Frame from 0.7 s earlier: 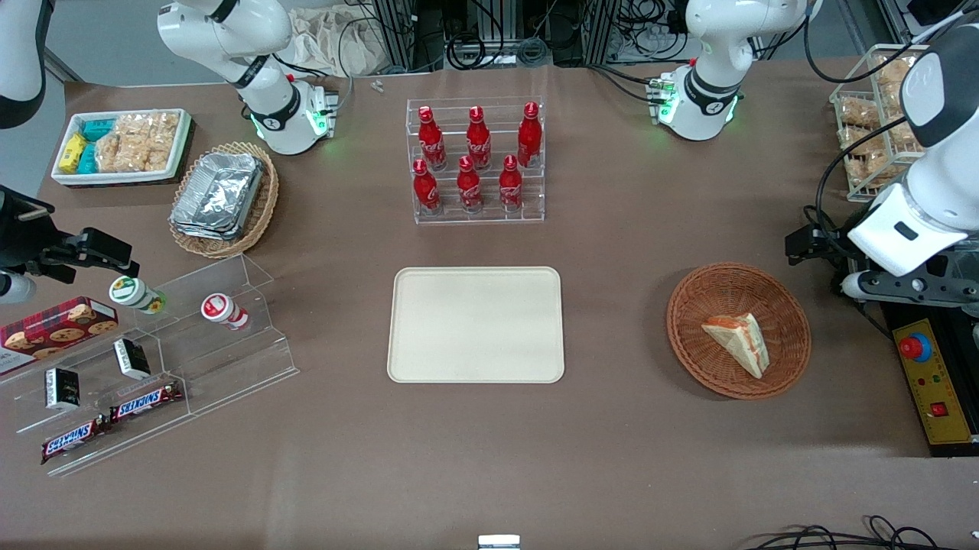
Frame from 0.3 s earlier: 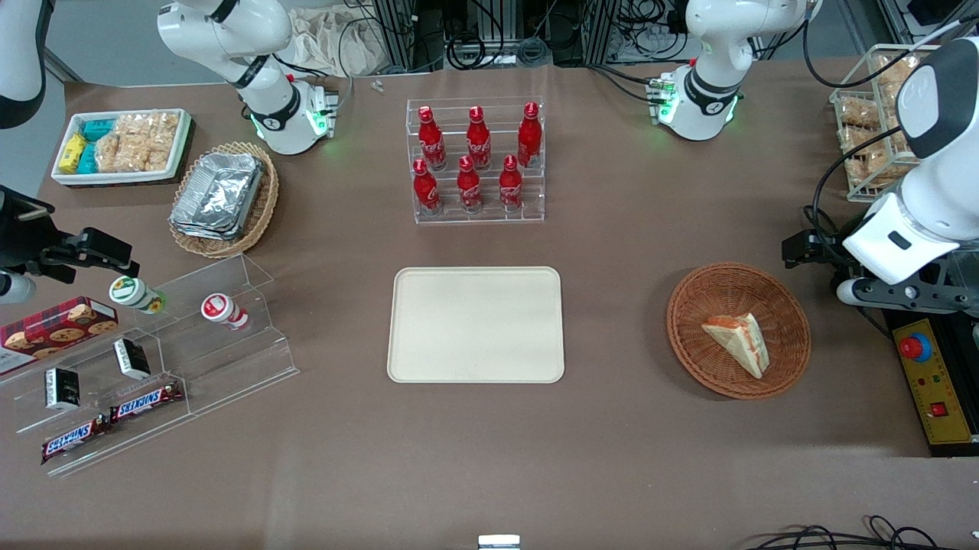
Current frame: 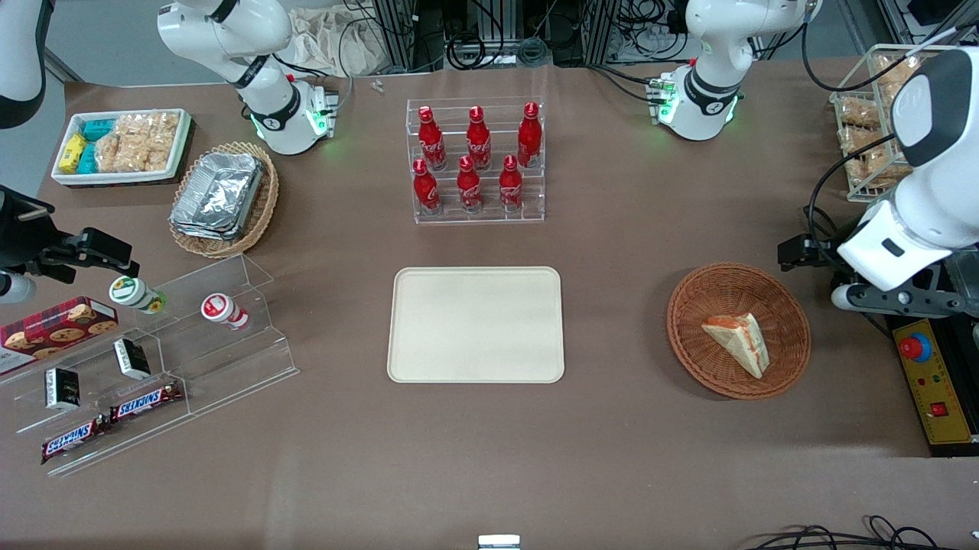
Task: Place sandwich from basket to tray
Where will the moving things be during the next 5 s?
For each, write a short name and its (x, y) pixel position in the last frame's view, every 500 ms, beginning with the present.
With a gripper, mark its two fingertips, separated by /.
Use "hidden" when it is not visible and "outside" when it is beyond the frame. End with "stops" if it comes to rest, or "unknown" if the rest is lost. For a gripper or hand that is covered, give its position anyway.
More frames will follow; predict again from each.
triangular sandwich: (740, 341) (740, 341) (740, 341) (740, 341) (740, 341) (740, 341) (740, 341) (746, 338) (727, 327) (661, 318) (595, 308)
gripper: (781, 274)/(840, 279) (768, 303)/(820, 297) (758, 330)/(798, 309) (748, 346)/(777, 317) (742, 351)/(768, 320) (731, 351)/(756, 320) (730, 348)/(748, 326) (736, 344)/(743, 336) (763, 316)/(770, 309) (703, 283)/(713, 278) (592, 285)/(602, 282)

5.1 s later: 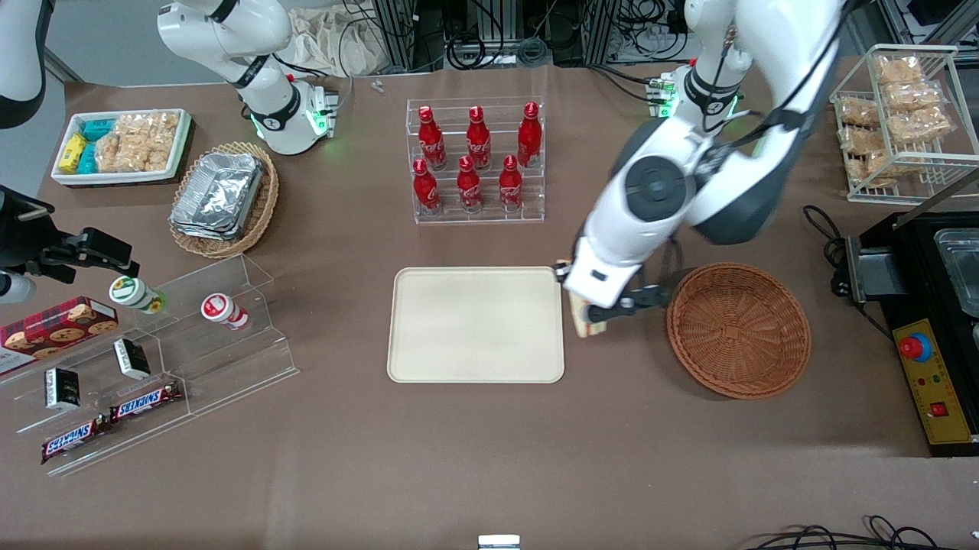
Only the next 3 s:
triangular sandwich: (586, 307) (555, 320) (537, 327) stops
gripper: (578, 285)/(587, 282) (528, 305)/(537, 303) (531, 316)/(539, 315) (528, 318)/(543, 316) (524, 322)/(566, 312) (561, 314)/(607, 297) (610, 301)/(659, 283)

